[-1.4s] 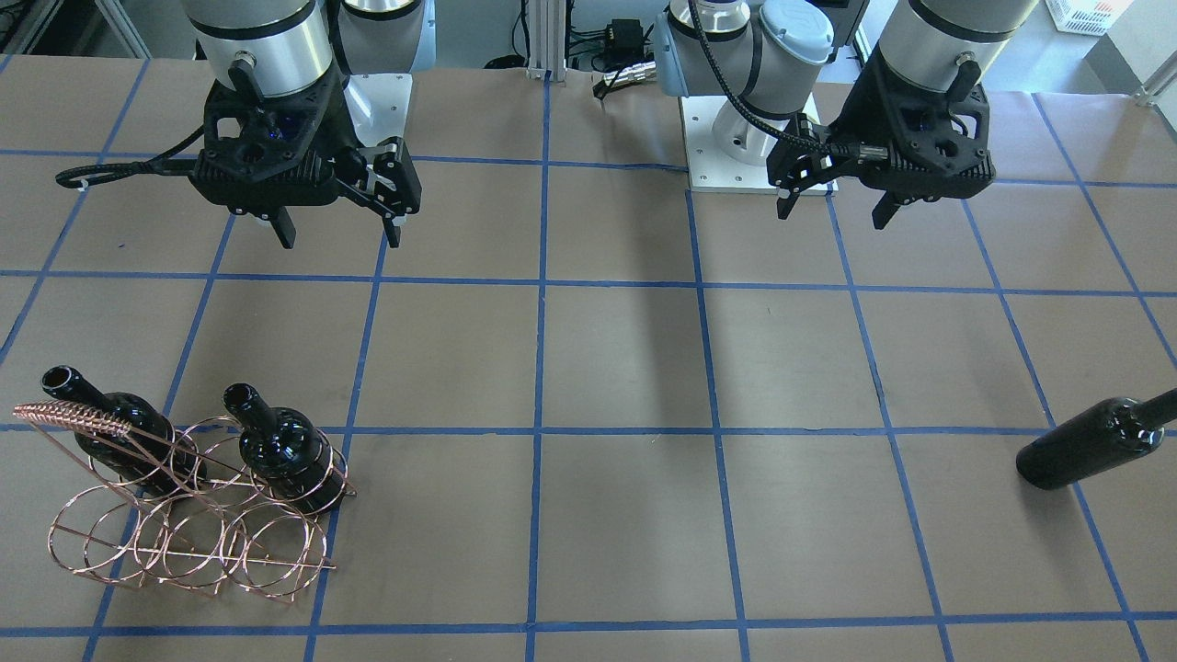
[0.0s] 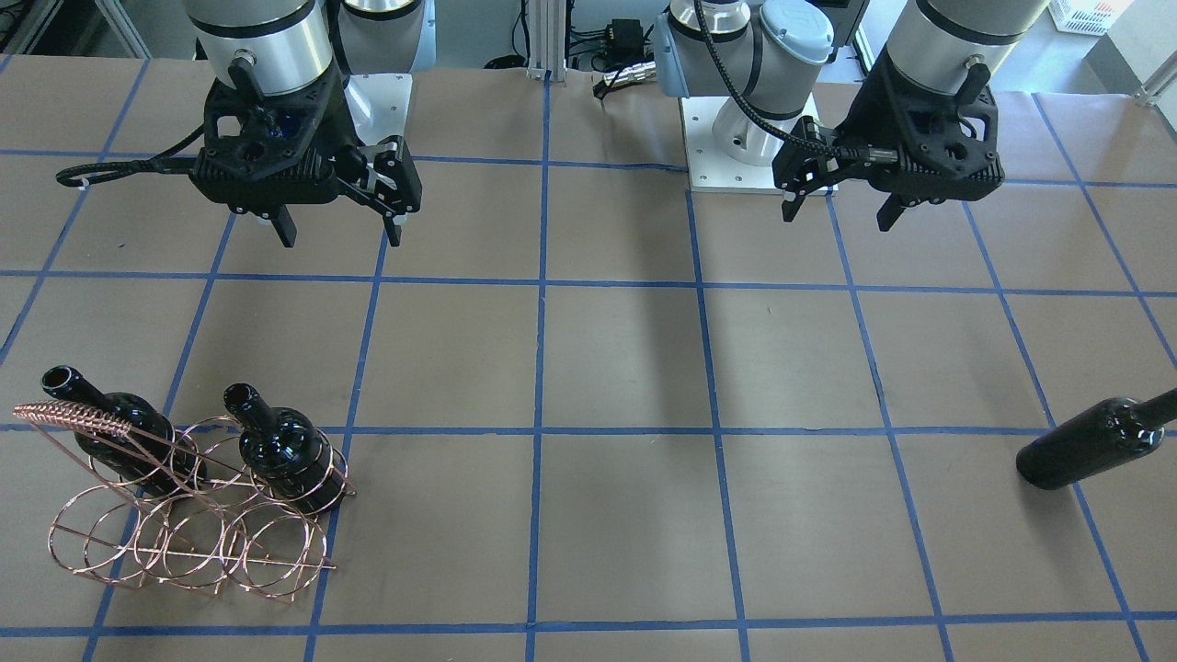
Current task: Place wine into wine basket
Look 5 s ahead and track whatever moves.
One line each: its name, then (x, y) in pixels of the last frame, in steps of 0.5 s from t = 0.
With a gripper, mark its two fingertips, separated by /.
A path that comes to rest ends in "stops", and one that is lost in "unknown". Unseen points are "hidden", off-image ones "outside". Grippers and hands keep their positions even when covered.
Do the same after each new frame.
robot's left gripper: (875, 225)/(788, 217) (887, 228)/(801, 221) (985, 232)/(896, 230) (1105, 239)/(1012, 241) outside/(1127, 287) outside/(1169, 357) outside outside outside/(1165, 395) outside/(1141, 400) outside/(1137, 401)
robot's right gripper: (393, 243)/(296, 242) (393, 243)/(296, 242) (393, 243)/(296, 242) (393, 243)/(296, 242) (393, 243)/(296, 242) (392, 246)/(294, 246) (360, 261)/(258, 258) (305, 265)/(201, 256) stops

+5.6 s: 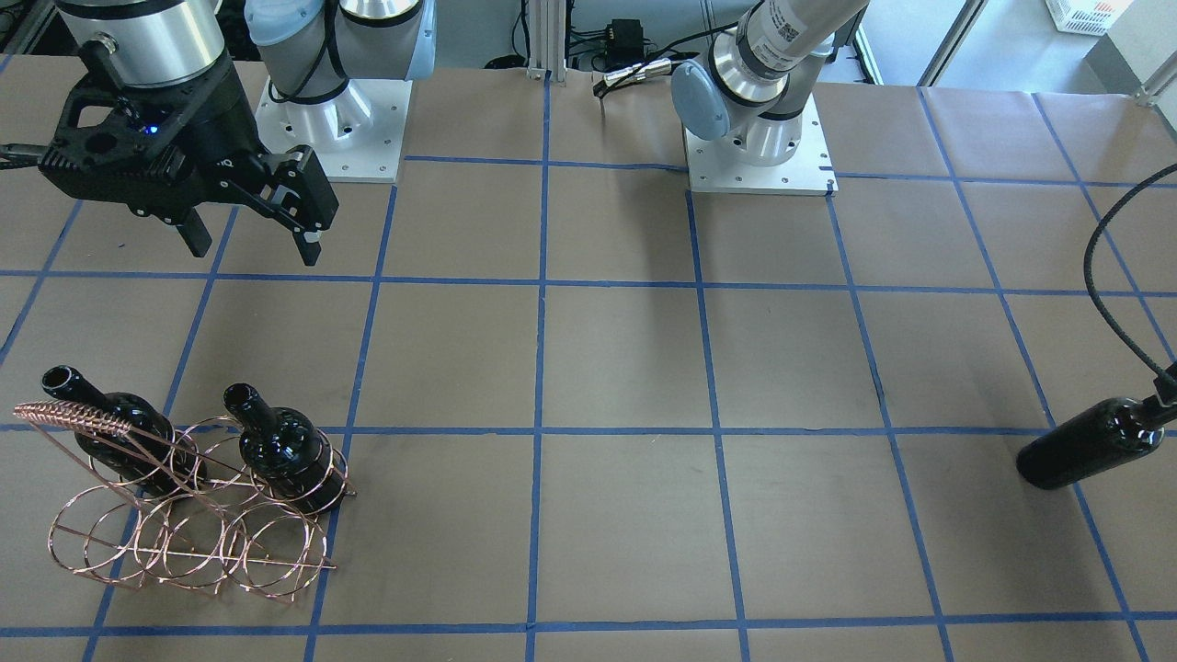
dark wine bottle: (1098, 440) (1067, 433) (1037, 426) (990, 415) (869, 381) (748, 347) (676, 320) (641, 300) (635, 291) stops
robot's left gripper: outside/(1147, 408) outside/(1157, 410) (1175, 399)/(1146, 398) (1071, 375)/(1041, 376) (926, 339)/(896, 341) (780, 301)/(751, 303) (698, 274)/(670, 274) (671, 265)/(645, 264) (667, 263)/(641, 262) (666, 258)/(631, 257) (701, 254)/(620, 249)

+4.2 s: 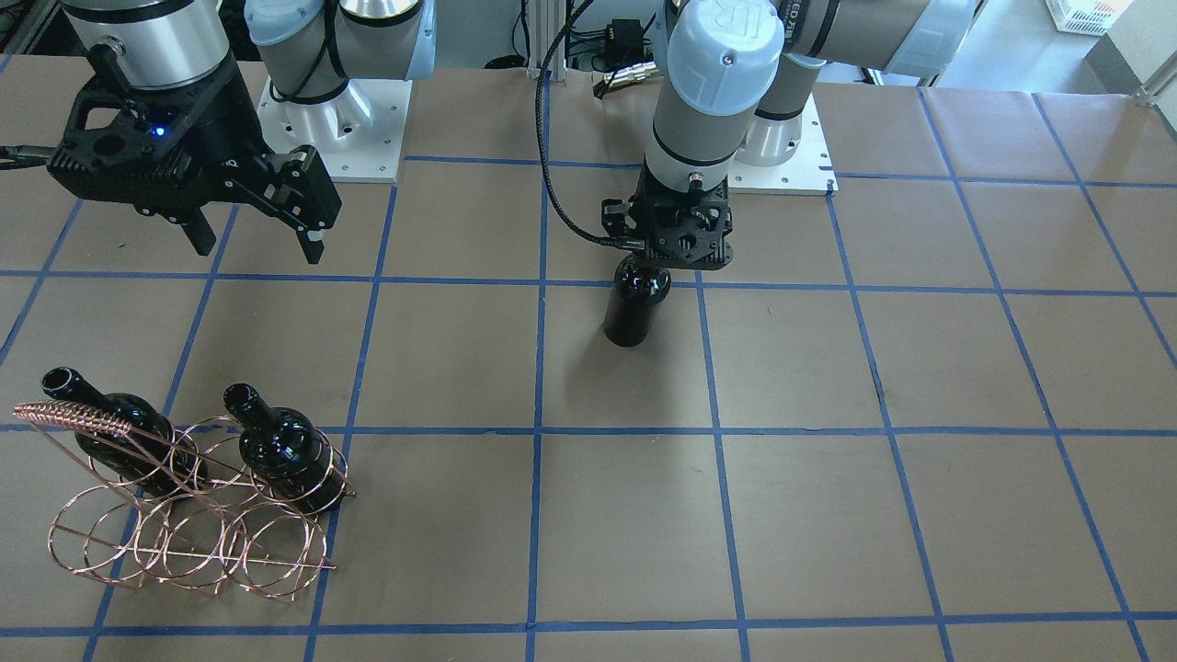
dark wine bottle: (633, 287) (633, 287) (633, 287) (633, 287) (633, 287) (633, 287) (633, 287) (633, 287) (583, 300) (507, 319) (426, 337)
robot's left gripper: (665, 261)/(639, 260) (679, 254)/(617, 250) (746, 254)/(659, 252) (912, 272)/(822, 277) (984, 272)/(893, 276) (1004, 264)/(910, 264) (1008, 261)/(915, 262) (1006, 262)/(913, 262) (1003, 261)/(910, 261) (982, 252)/(890, 250) (896, 241)/(804, 241)
robot's right gripper: (313, 259)/(212, 250) (312, 259)/(212, 250) (315, 259)/(214, 250) (418, 250)/(322, 242) (562, 215)/(475, 208) (642, 222)/(565, 211) (672, 242)/(600, 232) (665, 248)/(605, 241) (647, 251)/(621, 248) (597, 279)/(570, 276) (426, 296)/(395, 294)

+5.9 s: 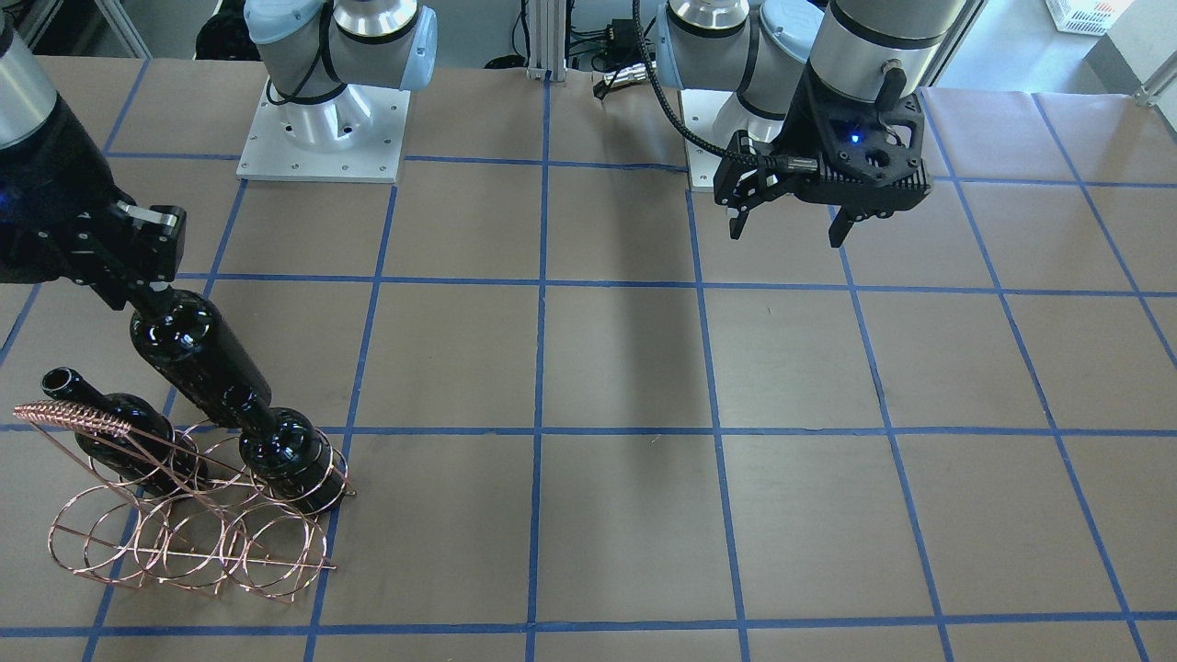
dark wine bottle: (195, 351) (184, 400) (184, 416) (187, 426) (194, 433) (201, 441) stops
robot's right gripper: (163, 299)/(124, 298) (132, 351)/(90, 353) (121, 364)/(80, 367) (125, 382)/(85, 386) (149, 415)/(111, 420) (162, 423)/(122, 429) (166, 361)/(57, 372) (204, 229)/(92, 225) (307, 220)/(203, 214) (322, 244)/(221, 240) (322, 240)/(222, 236)

